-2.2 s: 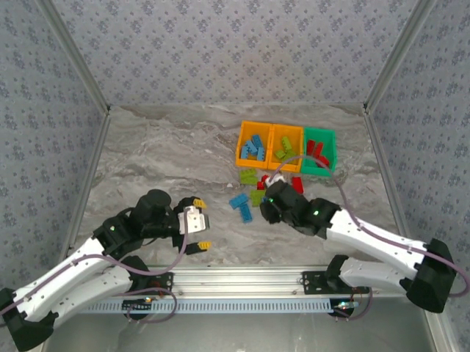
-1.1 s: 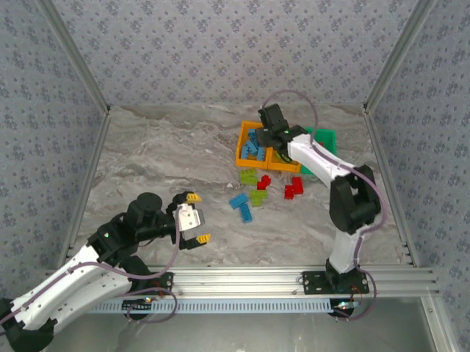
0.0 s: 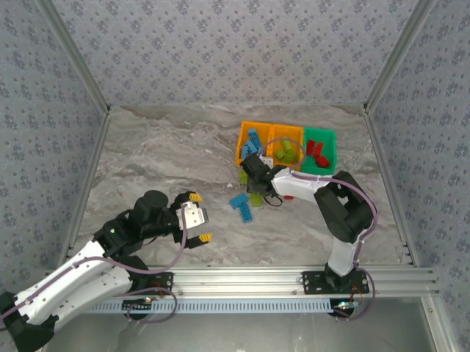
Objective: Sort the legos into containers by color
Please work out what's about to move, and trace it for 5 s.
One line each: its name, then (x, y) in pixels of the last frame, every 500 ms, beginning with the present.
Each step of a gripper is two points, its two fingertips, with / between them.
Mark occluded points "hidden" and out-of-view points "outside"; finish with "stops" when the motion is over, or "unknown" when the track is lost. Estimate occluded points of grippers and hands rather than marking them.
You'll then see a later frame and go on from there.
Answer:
blue lego brick: (245, 213) (245, 213) (245, 213) (245, 213) (245, 213) (245, 216) (245, 220) (245, 224) stops
robot's left gripper: (202, 202)/(210, 232) (202, 202)/(210, 232) (202, 202)/(210, 232) (201, 201)/(211, 230) (205, 180)/(225, 189) (245, 198)/(260, 198) (251, 199)/(263, 199) (254, 202)/(260, 202) (279, 161)/(286, 162) (277, 132)/(285, 133) (280, 136)/(289, 139)
robot's right gripper: (254, 185)/(267, 186) (262, 182)/(269, 183) (321, 149)/(328, 152) (314, 139)/(328, 145) (282, 183)/(298, 185) (288, 224)/(307, 225) (289, 224)/(308, 224) (288, 223)/(308, 222) (294, 208)/(313, 210) stops

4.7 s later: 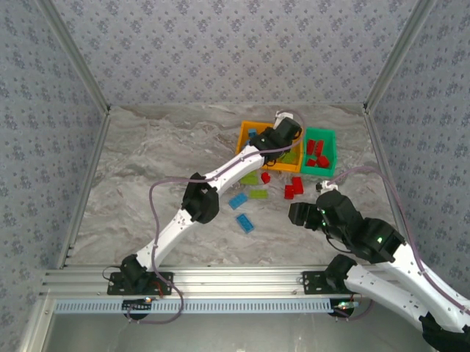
small red lego brick: (265, 177) (265, 177) (265, 177) (265, 177) hidden (303, 158) hidden hidden (310, 155) stops
robot's left gripper: (273, 133)/(284, 135) (274, 148)/(284, 152) (216, 185)/(230, 197) (210, 210)/(217, 241) (210, 210)/(216, 241) (210, 209)/(216, 241) (209, 209)/(215, 240) stops
robot's right gripper: (292, 208)/(311, 210) (293, 209)/(313, 211) (275, 207)/(296, 208) (261, 184)/(276, 183) (261, 178)/(266, 178) (273, 175)/(278, 174) (319, 157)/(323, 158) (312, 152)/(324, 156) (257, 197)/(273, 198) (254, 190)/(275, 193) (247, 189)/(263, 190)

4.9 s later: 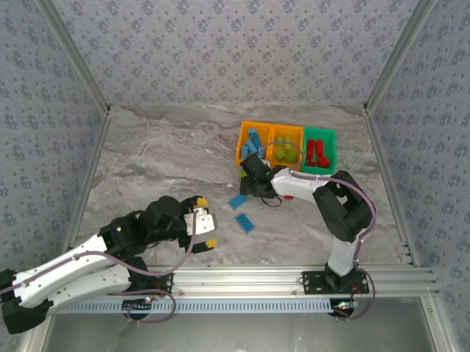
robot's left gripper: (208, 207)/(215, 238) (207, 206)/(215, 238) (207, 206)/(214, 237) (207, 206)/(214, 237) (206, 205)/(214, 236) (206, 205)/(214, 236) (196, 196)/(211, 220) (209, 194)/(230, 200) (228, 199)/(240, 202) (231, 201)/(238, 204) (243, 136)/(250, 138)
robot's right gripper: (247, 189)/(264, 190) (258, 193)/(271, 194) (252, 193)/(272, 194) (258, 192)/(272, 193) (282, 135)/(296, 138) (279, 131)/(299, 134) (258, 176)/(280, 175) (248, 241)/(273, 232) (256, 241)/(283, 237) (257, 242)/(283, 238) (262, 232)/(288, 230)

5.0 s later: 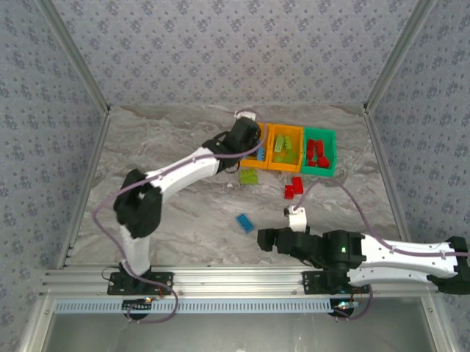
lime green lego brick: (249, 180) (249, 180) (249, 180) hidden hidden hidden hidden hidden hidden (283, 153) (283, 153)
robot's left gripper: (243, 137)/(250, 138) (253, 133)/(263, 136) (234, 168)/(243, 174) (202, 210)/(212, 234) (206, 220)/(212, 251) (205, 219)/(212, 249) stops
robot's right gripper: (262, 232)/(288, 230) (261, 231)/(288, 229) (259, 209)/(287, 210) (239, 182)/(264, 183) (239, 180)/(259, 180) (245, 184)/(259, 184) (274, 172)/(290, 175) (315, 142)/(328, 149) (284, 126)/(298, 130) (276, 133)/(297, 137) (271, 174)/(294, 176)

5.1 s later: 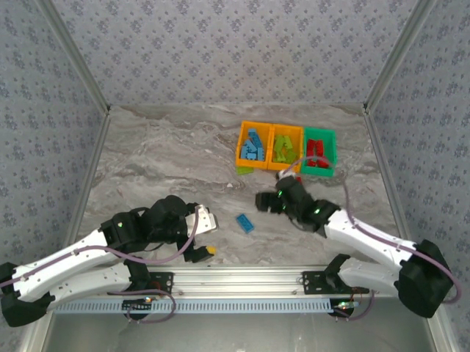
blue lego brick: (245, 224) (245, 224) hidden hidden hidden (256, 141) stops
robot's left gripper: (206, 218)/(214, 247) (207, 218)/(214, 248) (207, 219)/(215, 249) (207, 220)/(214, 249) (206, 220)/(214, 249) (204, 217)/(215, 245) (223, 178)/(244, 186) (236, 169)/(246, 172) (241, 170)/(242, 171) (227, 192)/(229, 193) (217, 192)/(235, 195)
robot's right gripper: (260, 196)/(282, 196) (241, 225)/(257, 219) (241, 224)/(249, 221) (258, 151)/(266, 152) (252, 134)/(261, 134) (253, 153)/(270, 153) (267, 204)/(284, 202) (274, 209)/(293, 209) (274, 210)/(294, 210) stops

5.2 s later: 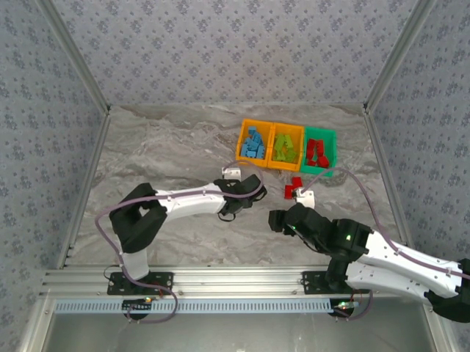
robot's left gripper: (220, 196)/(241, 194) (218, 202)/(237, 199) (226, 201)/(239, 199) (268, 143)/(283, 145) (272, 142)/(290, 148) (249, 144)/(272, 151) (208, 187)/(226, 214) (199, 205)/(211, 235) stops
robot's right gripper: (273, 213)/(294, 213) (276, 215)/(297, 215) (276, 215)/(297, 215) (290, 207)/(312, 209) (293, 209)/(315, 212) (289, 211)/(313, 213) (283, 202)/(304, 206) (281, 194)/(297, 197) (285, 193)/(292, 194) (305, 169)/(313, 172) (311, 143)/(325, 149)

